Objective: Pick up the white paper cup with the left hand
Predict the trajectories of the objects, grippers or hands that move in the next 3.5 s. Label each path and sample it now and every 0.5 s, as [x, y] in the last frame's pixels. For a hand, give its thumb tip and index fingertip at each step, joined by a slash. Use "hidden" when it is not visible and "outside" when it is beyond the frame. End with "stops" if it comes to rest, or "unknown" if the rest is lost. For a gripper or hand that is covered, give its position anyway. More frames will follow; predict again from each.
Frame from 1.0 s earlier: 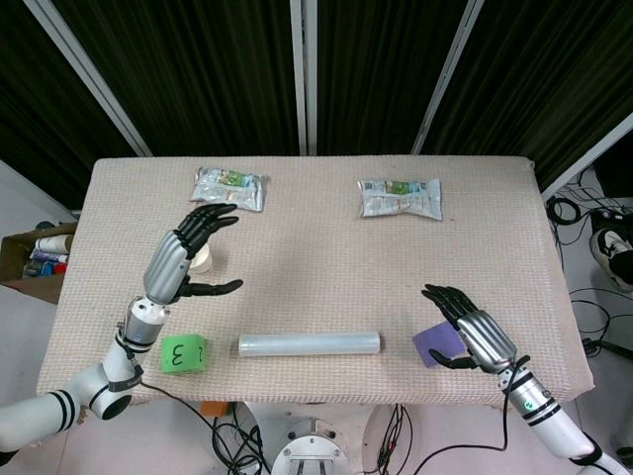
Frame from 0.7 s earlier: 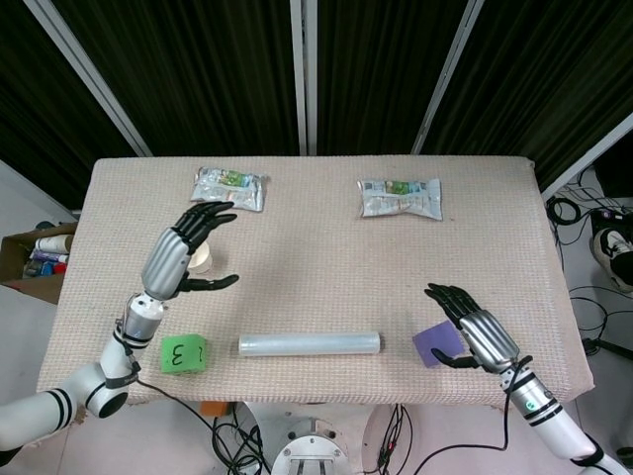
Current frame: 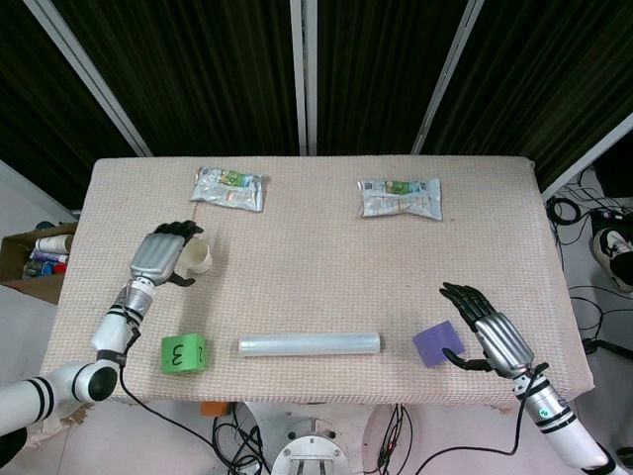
white paper cup: [197, 256] [197, 254] [226, 251] [228, 256] [228, 257] [228, 257] [230, 253] [241, 248]
left hand: [195, 281]/[204, 231] [201, 271]/[207, 238] [235, 264]/[231, 235] [225, 275]/[227, 235] [218, 276]/[230, 233] [236, 273]/[247, 240] [240, 267]/[249, 232] [252, 260]/[250, 230]
right hand: [443, 349]/[439, 290] [448, 348]/[447, 289] [453, 347]/[453, 288] [455, 348]/[455, 289] [457, 349]/[458, 289] [463, 349]/[465, 289] [467, 351]/[472, 291] [466, 350]/[470, 290]

